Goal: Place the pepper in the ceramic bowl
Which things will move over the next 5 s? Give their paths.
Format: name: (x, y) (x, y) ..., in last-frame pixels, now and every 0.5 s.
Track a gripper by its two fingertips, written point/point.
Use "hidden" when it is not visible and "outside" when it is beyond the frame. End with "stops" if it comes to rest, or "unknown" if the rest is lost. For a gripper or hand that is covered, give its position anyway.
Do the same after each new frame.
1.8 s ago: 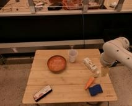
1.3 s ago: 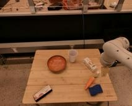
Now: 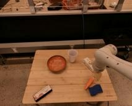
robot's right gripper: (96, 81)/(91, 67) (92, 83)/(87, 69) (90, 84)/(85, 71) (90, 86)/(84, 73) (91, 88)/(85, 75) (92, 89)/(85, 76) stops

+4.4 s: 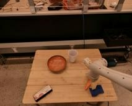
robot's right gripper: (92, 89)/(85, 76) (92, 89)/(85, 76) (92, 89)/(85, 76) (92, 89)/(85, 76) (92, 89)/(85, 76) (94, 89)/(86, 76) (99, 86)/(90, 73) (99, 87)/(89, 75) (98, 87)/(88, 77) (97, 85)/(87, 77) (95, 84)/(88, 78)

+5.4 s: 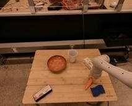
orange pepper: (90, 83) (90, 83) (90, 83) (89, 83) (89, 82) (88, 80) (85, 79) (81, 76) (75, 73) (71, 70) (67, 68)
robot's right gripper: (95, 85)/(88, 79) (95, 86)/(87, 78) (92, 85)/(87, 80) (90, 82)/(89, 82) (89, 81)/(88, 80) (89, 80)/(88, 79) (86, 77)/(85, 77) (81, 74)/(80, 74) (76, 71)/(75, 71) (71, 69)/(70, 68) (68, 66)/(67, 66)

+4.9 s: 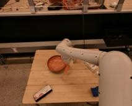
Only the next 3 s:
orange pepper: (67, 68) (65, 68) (62, 67) (61, 67) (60, 66) stops
robot's right gripper: (68, 66)/(68, 66) (66, 66)/(65, 65) (64, 65)/(63, 65) (63, 65)/(62, 64) (63, 65)/(60, 64) (64, 66)/(57, 63) (66, 67)/(55, 62)

